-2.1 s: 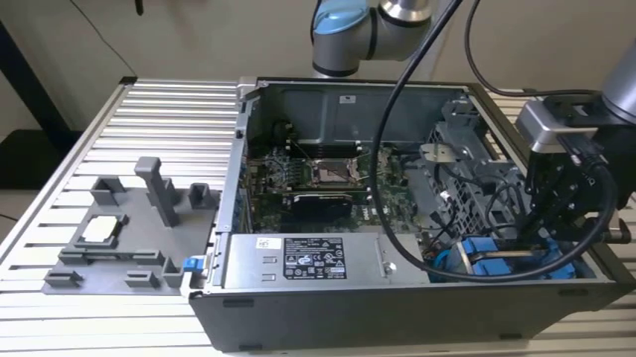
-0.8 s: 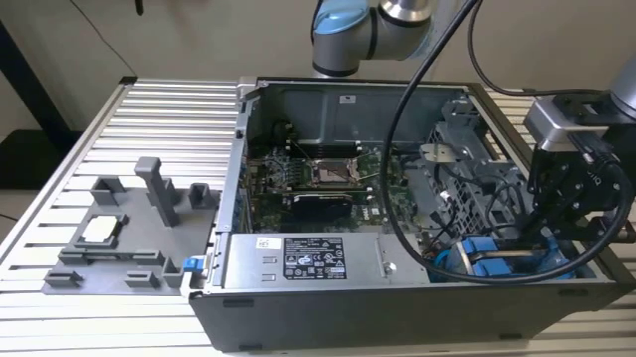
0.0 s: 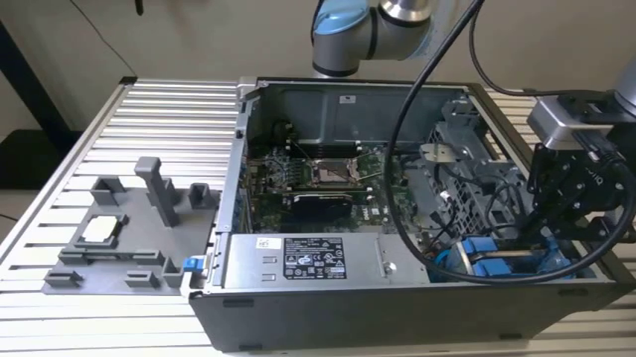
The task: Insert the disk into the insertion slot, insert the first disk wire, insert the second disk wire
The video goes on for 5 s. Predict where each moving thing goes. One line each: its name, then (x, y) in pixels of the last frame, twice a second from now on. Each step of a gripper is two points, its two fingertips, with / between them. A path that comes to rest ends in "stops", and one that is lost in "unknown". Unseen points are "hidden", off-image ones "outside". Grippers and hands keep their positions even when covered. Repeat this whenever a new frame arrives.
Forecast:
gripper: (526, 230)/(530, 237) (528, 232)/(531, 238) (526, 233)/(530, 240) (530, 224)/(537, 236) (540, 212)/(548, 225) (549, 203)/(557, 215) (549, 203)/(557, 215) (541, 193)/(549, 204) (541, 185)/(548, 196) (545, 174)/(553, 185) (530, 173)/(538, 184)

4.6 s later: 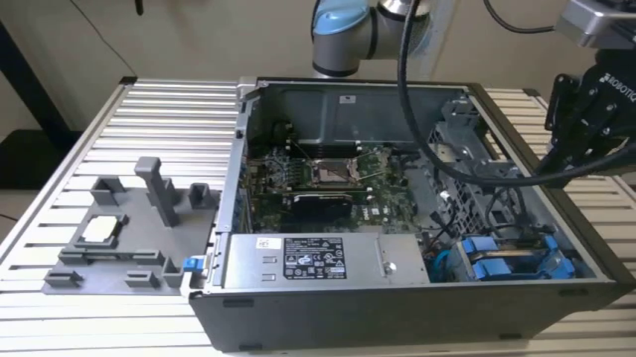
gripper: (543, 174)/(552, 184) (527, 173)/(535, 184) (511, 174)/(518, 184) (509, 173)/(516, 184) (494, 174)/(501, 185) (480, 174)/(486, 184) (476, 175)/(482, 185) (478, 179)/(484, 189) (479, 183)/(487, 194) stops

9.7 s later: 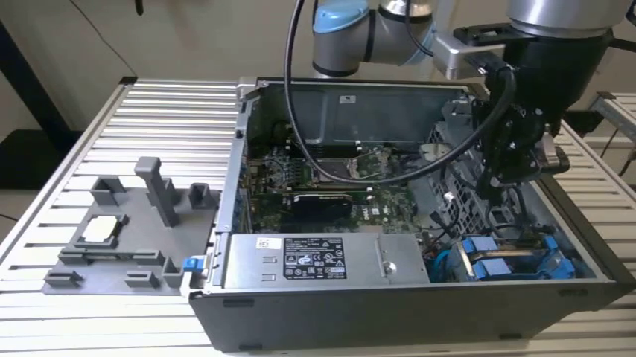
black disk cable: (462, 179) (462, 180) (462, 180) (462, 180) (461, 180) (462, 180) (464, 181) (467, 182) (471, 184) (477, 185) (481, 187)
gripper: (486, 193)/(487, 194) (488, 195)/(488, 195) (486, 189)/(492, 198) (484, 188)/(490, 197) (482, 186)/(488, 195) (484, 190)/(487, 195) (487, 195)/(490, 200) (491, 200)/(494, 205) (500, 205)/(502, 210) (509, 214)/(512, 218) (519, 222)/(522, 227)

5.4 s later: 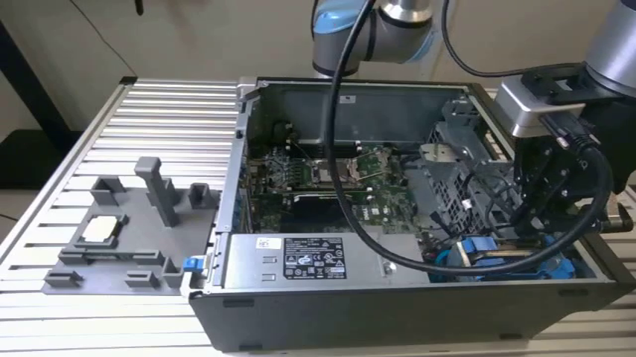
gripper: (520, 223)/(524, 228) (514, 214)/(517, 219) (517, 219)/(520, 224) (517, 226)/(520, 231) (517, 227)/(519, 232) (515, 228)/(518, 233) (514, 230)/(516, 236) stops

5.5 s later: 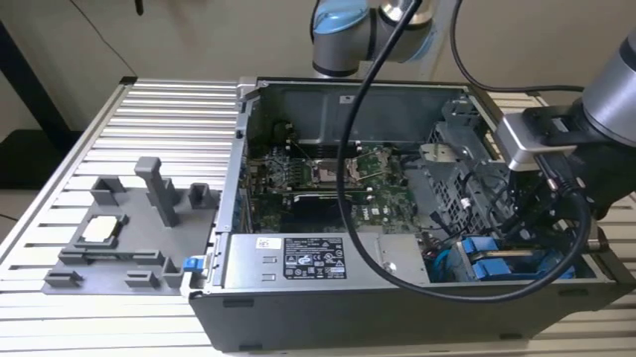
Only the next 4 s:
gripper: (510, 230)/(513, 235) (510, 231)/(513, 236) (510, 233)/(512, 238) (509, 233)/(511, 238) (509, 233)/(511, 238) (509, 229)/(514, 240) (518, 218)/(524, 229) (528, 206)/(534, 217) (533, 201)/(539, 212)

